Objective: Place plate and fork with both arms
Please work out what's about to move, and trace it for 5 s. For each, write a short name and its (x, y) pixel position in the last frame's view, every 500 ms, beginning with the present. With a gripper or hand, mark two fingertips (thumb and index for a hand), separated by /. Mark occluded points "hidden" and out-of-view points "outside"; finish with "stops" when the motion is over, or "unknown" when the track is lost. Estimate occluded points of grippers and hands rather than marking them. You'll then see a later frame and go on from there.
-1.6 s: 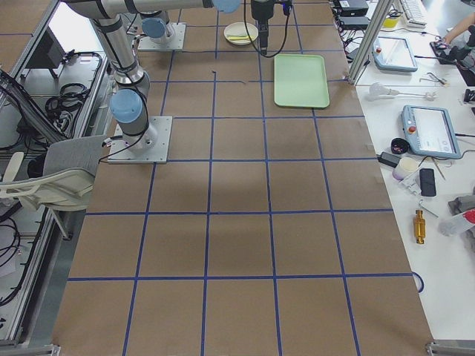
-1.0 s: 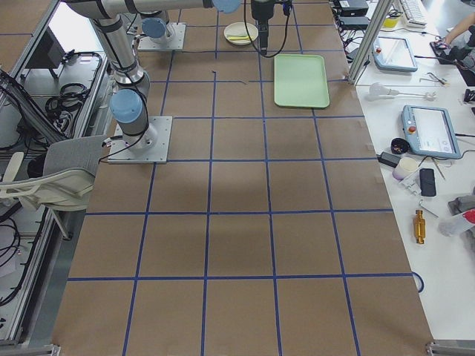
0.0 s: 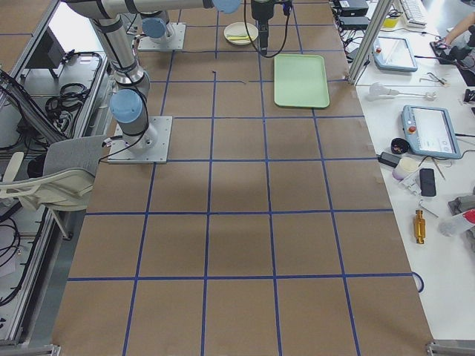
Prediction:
white round plate: (240, 33) (240, 33) (240, 33) (240, 33) (240, 33) (240, 33) (240, 33) (244, 32) (249, 30) (258, 23) (269, 23)
yellow plastic fork: (240, 38) (240, 38) (240, 38) (240, 38) (240, 38) (240, 38) (240, 38) (243, 37) (248, 36) (257, 29) (269, 29)
pale green spoon: (237, 35) (237, 35) (237, 35) (237, 35) (237, 35) (237, 35) (237, 35) (240, 34) (244, 32) (253, 25) (264, 25)
hand on the right: outside outside outside outside outside outside outside outside (468, 156)/(464, 165) (466, 150)/(459, 161) (464, 147)/(455, 158)
robot's left gripper: outside outside outside/(250, 1) (241, 7)/(243, 13) (237, 21)/(239, 25) (236, 26)/(237, 30) (236, 28)/(237, 30) (238, 29)/(238, 29) (243, 24)/(244, 24) (252, 14)/(252, 14) (277, 11)/(277, 12)

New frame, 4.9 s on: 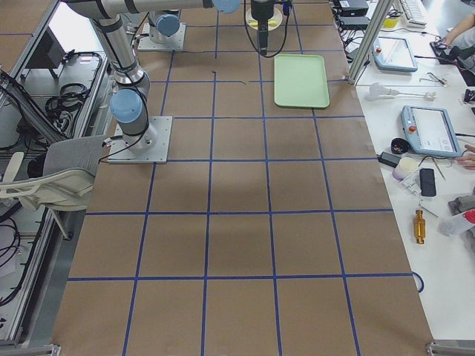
white round plate: (264, 19) (282, 35) (300, 52) (304, 62) (301, 68) (297, 73) stops
yellow plastic fork: (263, 24) (281, 41) (299, 58) (303, 68) (300, 74) (296, 79) stops
pale green spoon: (259, 21) (277, 37) (295, 54) (298, 64) (296, 70) (292, 74) stops
blue-grey teach pendant: (430, 131) (430, 128) (429, 125) (429, 122) stops
small black round dish: (400, 145) (400, 145) (400, 145) (400, 145) (400, 145) (399, 145) (417, 154) (437, 165) (458, 176) stops
hand on the right: (465, 146)/(456, 159) (461, 151)/(453, 156) (458, 156)/(451, 153) (456, 156)/(451, 149) (448, 155)/(442, 146) (421, 154)/(410, 147) (431, 156)/(421, 151) (448, 159)/(439, 154) (464, 162)/(457, 158) (458, 164)/(450, 164) (457, 165)/(449, 165)
robot's left gripper: (269, 10)/(269, 10) (290, 23)/(290, 23) (298, 48)/(299, 48) (297, 56)/(297, 56) (292, 64)/(292, 64) (290, 65)/(290, 65) (290, 57)/(293, 59) (288, 30)/(292, 35) (277, 3)/(281, 9) outside outside
robot's right gripper: (263, 40)/(264, 54) (263, 40)/(264, 54) (263, 40)/(264, 54) (263, 40)/(264, 54) (263, 41)/(264, 54) (263, 41)/(263, 55) (263, 41)/(263, 55) (263, 41)/(263, 55) (263, 42)/(263, 56) (270, 46)/(272, 59) (275, 53)/(278, 65)

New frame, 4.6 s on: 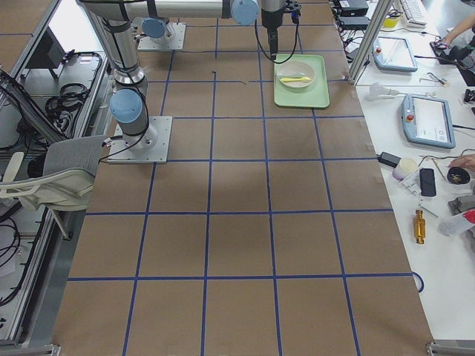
robot's left gripper: outside outside outside outside stops
robot's right gripper: (272, 46)/(274, 60) (276, 54)/(279, 67) (284, 65)/(287, 76) (295, 67)/(298, 79) (296, 73)/(299, 84) (296, 78)/(297, 83) (294, 79)/(296, 84) stops

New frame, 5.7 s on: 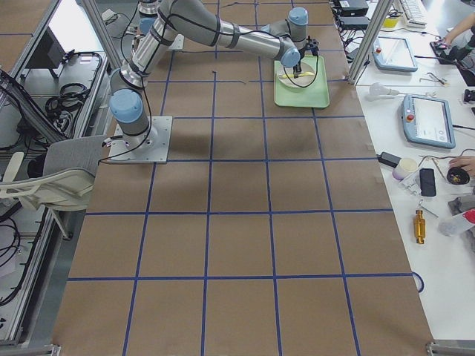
yellow plastic fork: (296, 75) (297, 83) (298, 92) (298, 99) stops
hand on the right: (458, 165)/(450, 164) (458, 166)/(450, 164) (458, 166)/(450, 164) (459, 166)/(450, 164) (459, 166)/(451, 162) (460, 166)/(451, 160) (464, 172)/(457, 167) (468, 178)/(463, 173) (468, 177)/(462, 171) (462, 171)/(455, 167) (456, 165)/(447, 162)
robot's right gripper: (296, 76)/(296, 78) (297, 90)/(297, 92) (297, 94)/(297, 97) (297, 79)/(297, 89) (283, 49)/(283, 64) (274, 35)/(275, 50) (263, 32)/(265, 47) (261, 35)/(266, 49) (261, 36)/(266, 50) (260, 44)/(264, 58) (260, 45)/(263, 59)

